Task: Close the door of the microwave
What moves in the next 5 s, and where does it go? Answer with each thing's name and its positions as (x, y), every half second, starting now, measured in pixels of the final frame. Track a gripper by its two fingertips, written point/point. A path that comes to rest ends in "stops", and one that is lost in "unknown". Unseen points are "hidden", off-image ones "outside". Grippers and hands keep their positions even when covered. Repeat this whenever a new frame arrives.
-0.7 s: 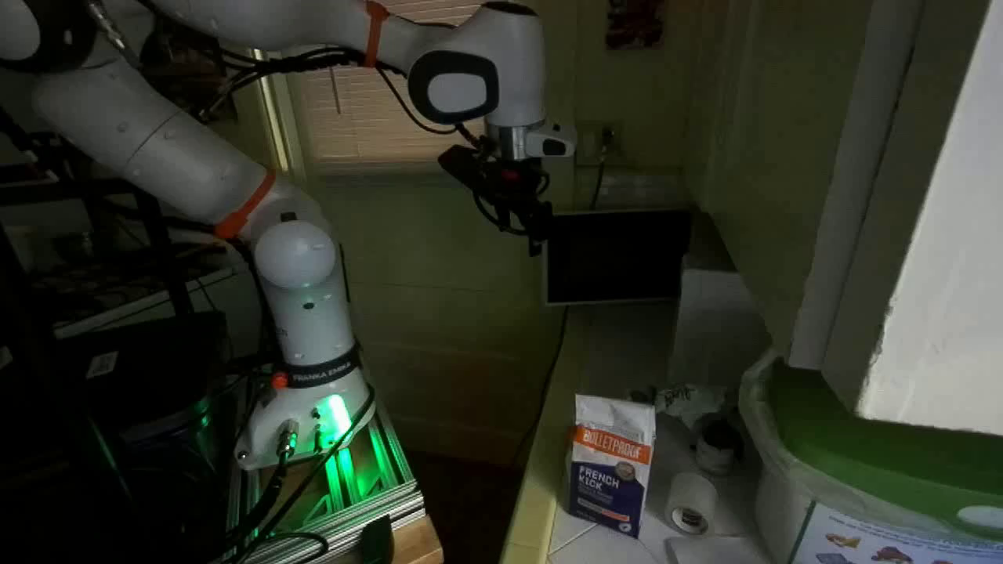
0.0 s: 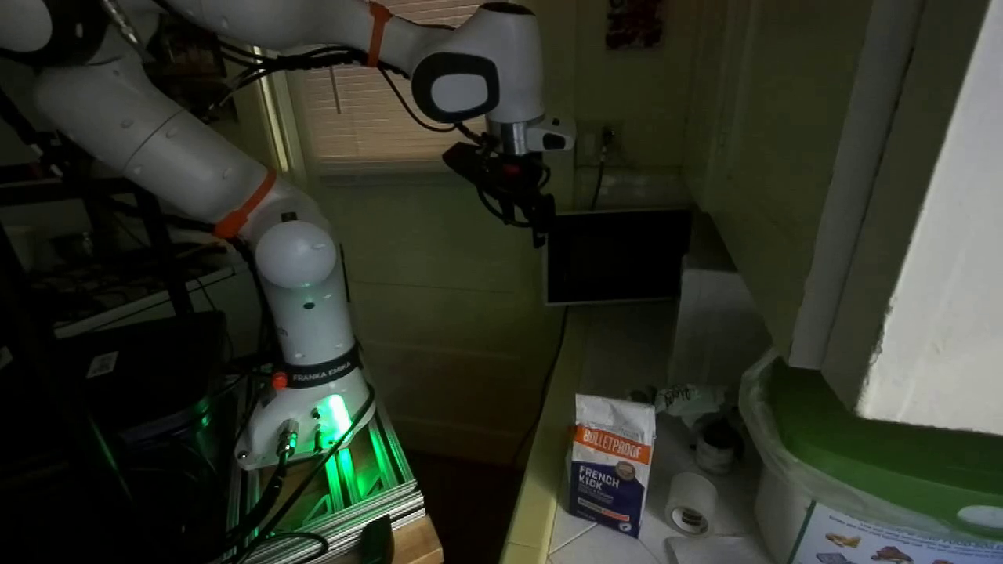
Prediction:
microwave door: (617, 257) (617, 257) (617, 257) (617, 257) (617, 257) (617, 257) (619, 259) (622, 263) (627, 267) (638, 274) (650, 280)
gripper: (540, 247)/(511, 227) (554, 224)/(527, 212) (562, 218)/(536, 208) (571, 215)/(547, 203) (574, 219)/(551, 206) (574, 225)/(553, 210) (584, 233)/(565, 220) (592, 240)/(573, 230) (601, 241)/(582, 232) (621, 245)/(602, 237) (635, 260)/(617, 248)

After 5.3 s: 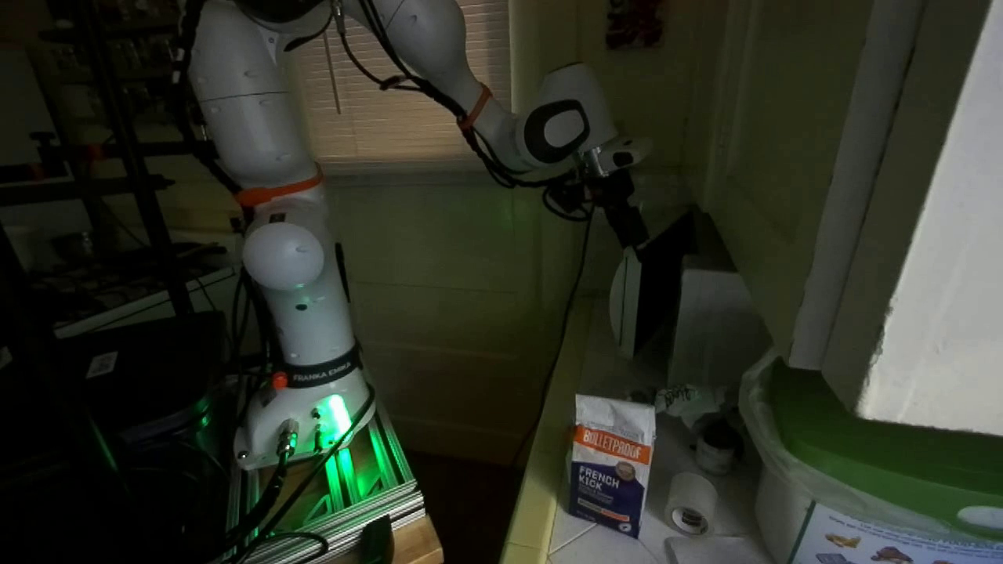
microwave door: (655, 282) (661, 284) (661, 284) (662, 284) (666, 285) (671, 286) stops
gripper: (646, 260)/(629, 249) (653, 268)/(641, 254) (633, 262)/(623, 248) (628, 245)/(624, 239) (647, 247)/(647, 247) (666, 259)/(666, 259) (681, 261)/(681, 260) (678, 255)/(677, 253) (639, 265)/(634, 250) (608, 274)/(603, 253) (599, 259)/(595, 242)

